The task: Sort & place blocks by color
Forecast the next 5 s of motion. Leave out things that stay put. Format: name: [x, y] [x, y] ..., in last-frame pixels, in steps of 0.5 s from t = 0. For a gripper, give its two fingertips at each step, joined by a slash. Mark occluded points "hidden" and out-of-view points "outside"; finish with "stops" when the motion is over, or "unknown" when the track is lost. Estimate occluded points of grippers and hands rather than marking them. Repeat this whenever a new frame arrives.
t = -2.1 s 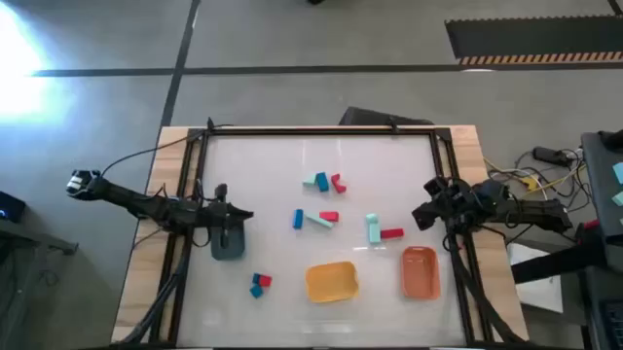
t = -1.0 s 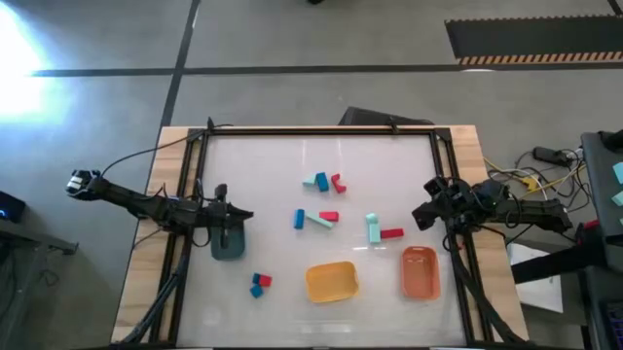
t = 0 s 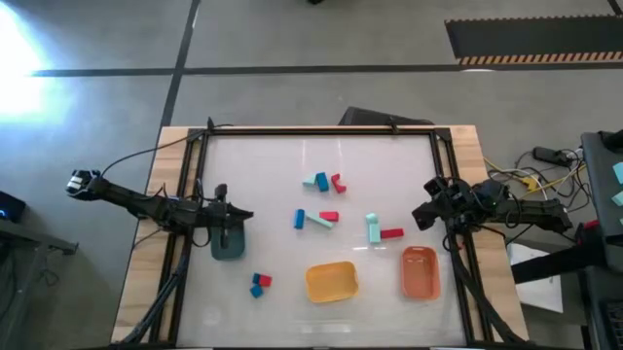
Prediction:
robot's left gripper: [253, 215]/[253, 216] [253, 215]/[253, 216] [253, 209]/[253, 209] [247, 200]/[247, 200] [247, 199]/[247, 199] [243, 193]/[243, 194] [228, 181]/[228, 181] stops
robot's right gripper: [409, 211]/[405, 215] [409, 211]/[405, 215] [409, 211]/[405, 215] [411, 210]/[407, 214] [409, 205]/[405, 211] [406, 167]/[403, 169] [420, 150]/[420, 151] [390, 169]/[391, 164] [350, 186]/[352, 179] [327, 198]/[329, 191] [315, 204]/[318, 196]

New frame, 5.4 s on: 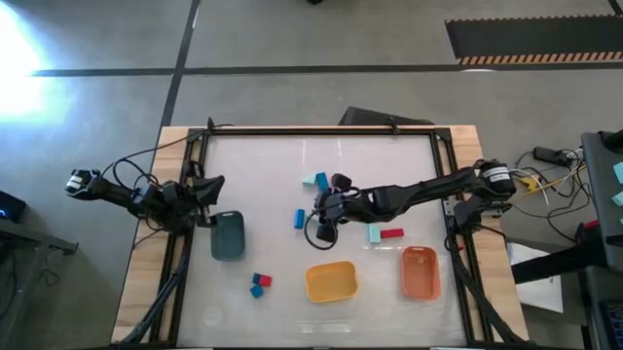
long mint green block: [319, 221] [319, 221] [319, 221] [319, 221] [319, 221] hidden hidden hidden [329, 275] [328, 280] [328, 280]
robot's left gripper: [229, 181]/[229, 181] [231, 182]/[231, 182] [232, 182]/[232, 182] [231, 182]/[232, 182] [231, 182]/[231, 182] [231, 182]/[232, 182] [231, 182]/[231, 182] [232, 182]/[232, 182] [232, 182]/[232, 182] [234, 182]/[234, 182] [264, 187]/[264, 187]
robot's right gripper: [313, 211]/[315, 201] [313, 224]/[317, 210] [315, 225]/[320, 212] [315, 219]/[319, 212] [318, 219]/[319, 216] [318, 217]/[319, 215] [323, 248]/[323, 246] [330, 273]/[330, 270] [328, 274]/[328, 269] [334, 270]/[333, 266] [335, 247]/[334, 247]

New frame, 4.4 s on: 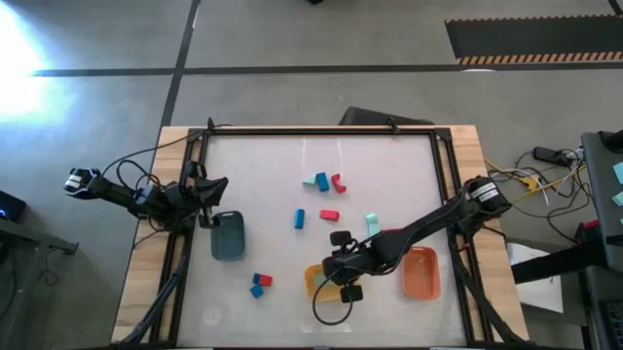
long blue block: [299, 219] [299, 219] [299, 219] [299, 219] hidden hidden hidden hidden hidden hidden [222, 243]
robot's left gripper: [233, 183]/[233, 183] [256, 186]/[256, 186] [286, 202]/[286, 202] [298, 222]/[298, 222] [296, 212]/[303, 215] [295, 214]/[306, 220] [296, 217]/[302, 221] [298, 216]/[304, 219] [263, 212]/[269, 216] [227, 233]/[234, 235] [219, 235]/[229, 237]
robot's right gripper: [331, 273]/[330, 268] [336, 252]/[336, 252] [343, 215]/[343, 215] [366, 202]/[366, 201] [378, 197]/[378, 197] stops

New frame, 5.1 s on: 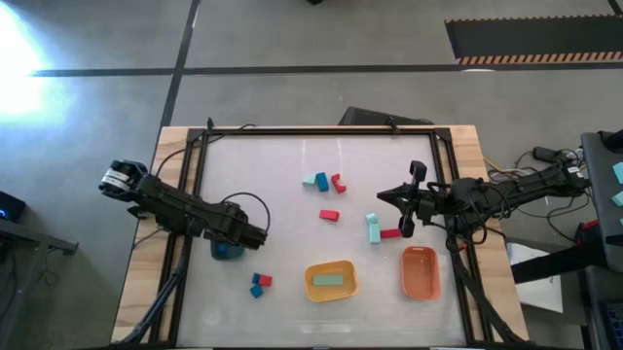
red arch block: [338, 184] [338, 184] [338, 184] [338, 184] [338, 184] [338, 184] [338, 184] [338, 184] hidden [355, 103] [349, 141]
robot's left gripper: [220, 235]/[230, 238] [241, 226]/[250, 233] [281, 246]/[283, 256] [280, 236]/[280, 238] [273, 217]/[273, 217] [269, 212]/[269, 212] stops
robot's right gripper: [377, 195]/[377, 195] [377, 197]/[377, 196] [364, 206]/[364, 205] [349, 205]/[349, 205] [334, 181]/[334, 181] [330, 170]/[330, 169] [338, 181]/[343, 174] [335, 189]/[343, 179] [344, 177]/[344, 176] [354, 113]/[355, 113] [346, 136]/[347, 135]

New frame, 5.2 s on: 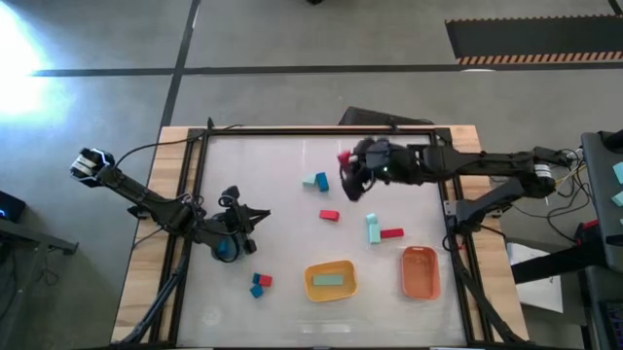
red arch block: [346, 160] hidden hidden hidden [418, 273] stops
robot's left gripper: [270, 212]/[270, 212] [270, 212]/[270, 212] [270, 212]/[270, 212] [270, 212]/[270, 212] [270, 212]/[270, 212] [274, 209]/[274, 209] [284, 204]/[284, 204] [305, 192]/[305, 192] [311, 181]/[312, 184] [309, 172]/[315, 185] [308, 176]/[312, 184]
robot's right gripper: [345, 170]/[346, 169] [390, 230]/[390, 229] [416, 269]/[417, 268] [418, 270]/[419, 269] [412, 274]/[419, 267] [385, 250]/[387, 243] [364, 219]/[364, 219] [371, 207]/[371, 207] stops

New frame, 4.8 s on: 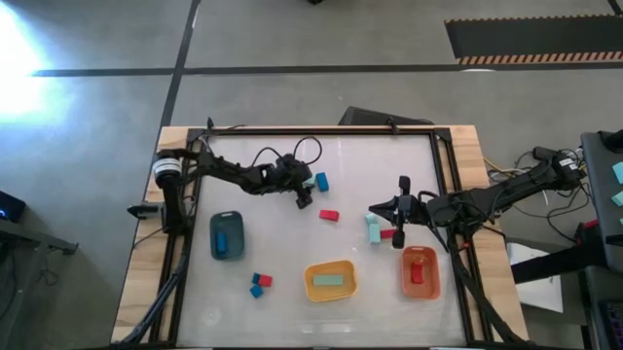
mint green triangular block: [310, 181] [313, 182] [317, 183] [315, 195] [313, 202] [318, 207] [328, 216] [333, 219] [335, 219] [333, 224] [330, 230]
robot's left gripper: [308, 173]/[313, 185] [309, 181]/[309, 182] [311, 185]/[311, 186] [311, 202]/[312, 203] [310, 209]/[310, 209] [311, 213]/[311, 213] [324, 220]/[324, 221] [329, 223]/[329, 224] [329, 222]/[329, 224] [314, 210]/[315, 225] [293, 196]/[295, 212]
robot's right gripper: [369, 209]/[369, 209] [366, 211]/[366, 211] [357, 213]/[357, 213] [346, 216]/[346, 216] [342, 216]/[342, 215] [337, 222]/[340, 206] [332, 230]/[335, 208] [330, 227]/[333, 208] [331, 223]/[332, 212] [340, 224]/[341, 218] [343, 233]/[343, 233]

